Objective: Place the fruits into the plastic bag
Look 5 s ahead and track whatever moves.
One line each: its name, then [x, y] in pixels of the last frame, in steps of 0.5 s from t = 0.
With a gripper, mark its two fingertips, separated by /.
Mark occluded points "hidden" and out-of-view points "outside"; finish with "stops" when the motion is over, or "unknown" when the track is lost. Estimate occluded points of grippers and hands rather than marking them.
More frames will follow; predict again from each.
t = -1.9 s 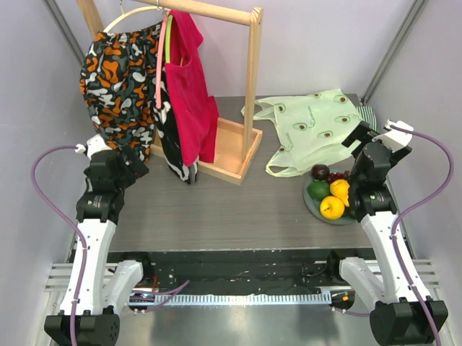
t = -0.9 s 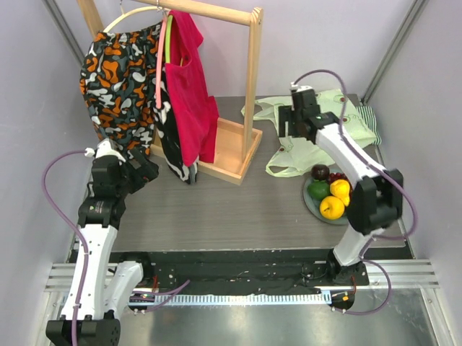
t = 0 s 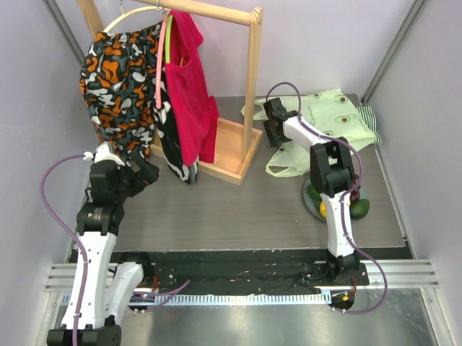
pale green plastic bag: [313, 130] [321, 129] [314, 119] [304, 106] [311, 124] [319, 150] [313, 169] [287, 169] [261, 169] [246, 172] [242, 175]
robot's left gripper: [136, 181]/[156, 167] [138, 181]/[158, 168] [136, 181]/[157, 168] [151, 173]/[170, 164] [199, 160]/[217, 159] [220, 140]/[238, 144] [216, 137]/[236, 142] [216, 144]/[227, 147] [220, 157]/[220, 157] [237, 145]/[237, 145] [242, 151]/[242, 151]
robot's right gripper: [279, 144]/[295, 139] [293, 140]/[293, 140] [310, 100]/[310, 100] [337, 72]/[337, 72] [384, 91]/[384, 91] [364, 100]/[364, 100] [320, 115]/[321, 115] [309, 113]/[309, 113] [292, 116]/[292, 116] [287, 131]/[287, 131] [287, 149]/[289, 149]

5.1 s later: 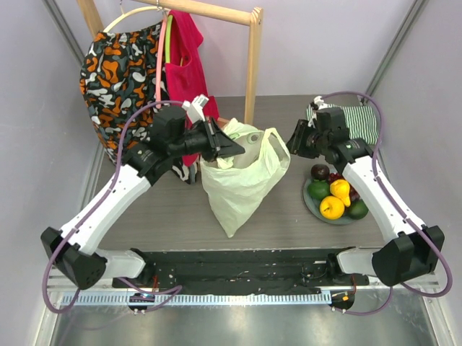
pale green plastic bag: [242, 176] [241, 171] [236, 172] [231, 173] [234, 170] stops
robot's left gripper: [244, 150]/[244, 150] [243, 140]/[243, 140] [245, 139]/[245, 139] [240, 124]/[240, 124] [239, 134]/[239, 134] [237, 137]/[237, 137] [235, 138]/[235, 138] [233, 140]/[233, 140] stops
robot's right gripper: [285, 148]/[294, 150] [300, 114]/[316, 115] [265, 144]/[274, 142] [254, 186]/[262, 183] [271, 143]/[295, 140] [312, 152]/[337, 157] [316, 151]/[339, 158] [312, 162]/[334, 167] [311, 166]/[332, 170] [311, 170]/[331, 173] [314, 168]/[331, 171]

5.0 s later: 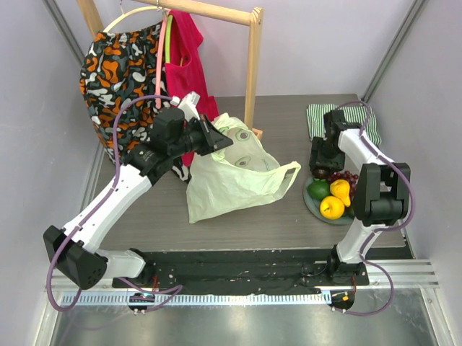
dark purple round fruit: [321, 172] [306, 114] [245, 142] [227, 164] hidden hidden hidden hidden hidden hidden hidden
robot's left gripper: [232, 141]/[232, 141] [231, 141]/[231, 141] [231, 141]/[231, 141] [231, 141]/[231, 141] [220, 133]/[220, 133] [226, 150]/[226, 150] stops
robot's right gripper: [313, 170]/[330, 172] [312, 115]/[329, 119] [244, 138]/[257, 134] [224, 168]/[236, 162] [243, 187]/[258, 183] [250, 190]/[265, 185] [239, 191]/[258, 185] [242, 183]/[262, 177] [266, 155]/[289, 153] [320, 162]/[347, 169] [330, 180]/[356, 188]

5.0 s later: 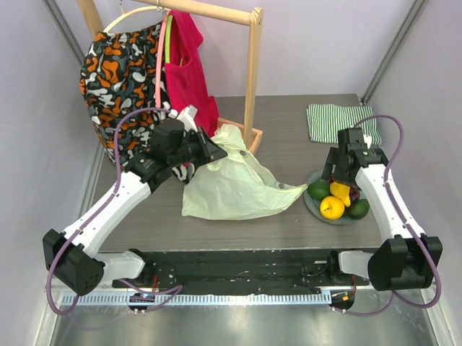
yellow pear: [341, 191] [341, 191] [341, 191] [339, 191] [337, 179] [319, 148] [287, 150] [271, 164] hidden hidden hidden
robot's right gripper: [330, 180]/[356, 188] [327, 186]/[352, 192] [328, 188]/[350, 194] [331, 189]/[348, 193] [332, 177]/[349, 182] [314, 142]/[328, 148] [277, 147]/[289, 150] [265, 170]/[277, 171] [251, 188]/[264, 187] [231, 191]/[243, 188] [224, 193]/[237, 189]

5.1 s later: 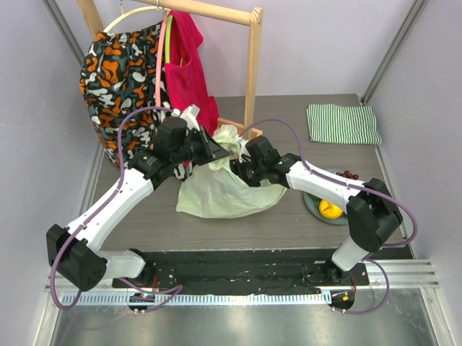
pale green plastic bag: [227, 180] [228, 180] [229, 181] [230, 182] [230, 182] [236, 178] [250, 165] [252, 167] [257, 167] [261, 167] [261, 167]
robot's left gripper: [228, 153]/[228, 153] [228, 153]/[228, 153] [228, 152]/[228, 152] [227, 152]/[227, 152] [227, 152]/[227, 152] [227, 152]/[227, 152] [222, 133]/[222, 133] [222, 139]/[222, 139] [224, 144]/[224, 144] stops
robot's right gripper: [223, 193]/[237, 189] [222, 189]/[239, 184] [247, 180]/[269, 173] [282, 177]/[306, 182] [281, 190]/[302, 198] [287, 179]/[287, 179] [289, 134]/[289, 134] [289, 145]/[290, 145] [289, 144]/[311, 148] [307, 118]/[333, 124] [333, 118]/[361, 128]

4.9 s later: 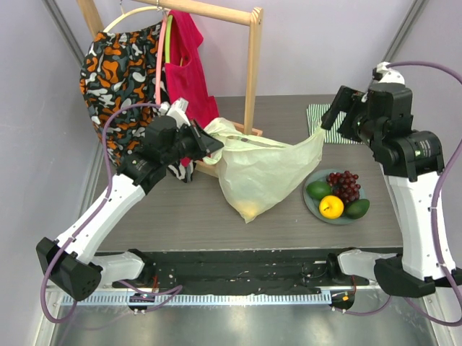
bunch of red grapes: [345, 186] [345, 186] [345, 186] [345, 186] [345, 186] [344, 186] [346, 187] [347, 185] [350, 169] [353, 147] [352, 107]
dark green avocado: [357, 209] [357, 209] [357, 209] [357, 209] [357, 209] [357, 209] [359, 211] [359, 210] [355, 205] [351, 200] [350, 200]
robot's right gripper: [325, 117]/[354, 126] [352, 159]/[371, 170] [351, 176]/[364, 184] [349, 182]/[358, 187] [349, 185]/[355, 188] [351, 185]/[353, 186] [355, 182]/[356, 182] [357, 178]/[357, 178] [358, 168]/[358, 168] [365, 135]/[365, 135] [349, 80]/[350, 80]

